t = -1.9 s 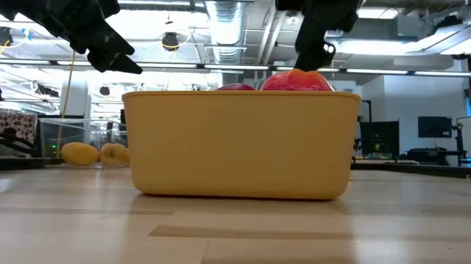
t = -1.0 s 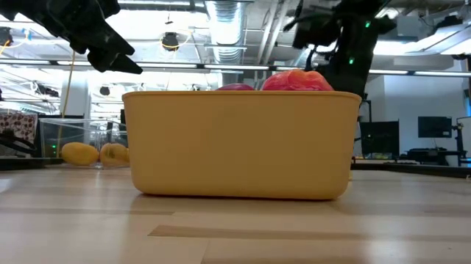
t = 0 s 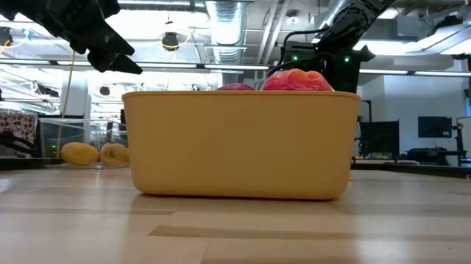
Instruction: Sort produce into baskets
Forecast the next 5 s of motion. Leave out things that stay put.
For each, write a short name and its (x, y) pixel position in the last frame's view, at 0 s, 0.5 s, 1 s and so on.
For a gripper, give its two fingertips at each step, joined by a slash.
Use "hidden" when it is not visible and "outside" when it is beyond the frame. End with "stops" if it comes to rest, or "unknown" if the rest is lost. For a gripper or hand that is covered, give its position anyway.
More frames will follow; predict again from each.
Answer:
small yellow produce item: (336, 173) (336, 173) (336, 173) (336, 173) (336, 173) (336, 173) (336, 173) (336, 173) hidden (344, 153) hidden
robot's left gripper: (142, 71)/(134, 54) (142, 71)/(134, 54) (142, 71)/(134, 54) (142, 67)/(134, 50) (127, 63)/(115, 43) (123, 67)/(109, 50) (123, 67)/(107, 50) (127, 64)/(111, 45) (127, 68)/(110, 50) stops
robot's right gripper: (325, 169)/(328, 166) (334, 150)/(335, 148) (282, 101)/(286, 103) (253, 114)/(258, 116) (249, 110)/(257, 112) (298, 88)/(299, 92) (333, 112)/(327, 115) (348, 148)/(337, 148) (349, 174)/(341, 171) (351, 174)/(350, 173) (330, 120)/(329, 120)

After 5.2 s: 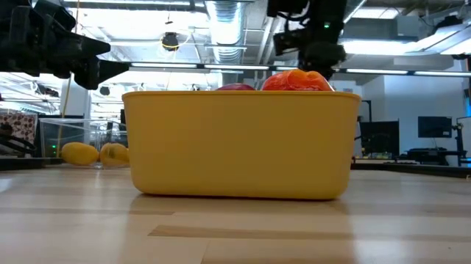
robot's right gripper: (309, 106)/(309, 106) (262, 95)/(263, 95) (258, 95)/(261, 96) (280, 74)/(280, 76) (324, 82)/(324, 82) (346, 79)/(345, 80) (359, 85)/(358, 86) (362, 78)/(361, 79) (362, 77)/(361, 78) (361, 83)/(360, 85) (361, 83)/(360, 85)

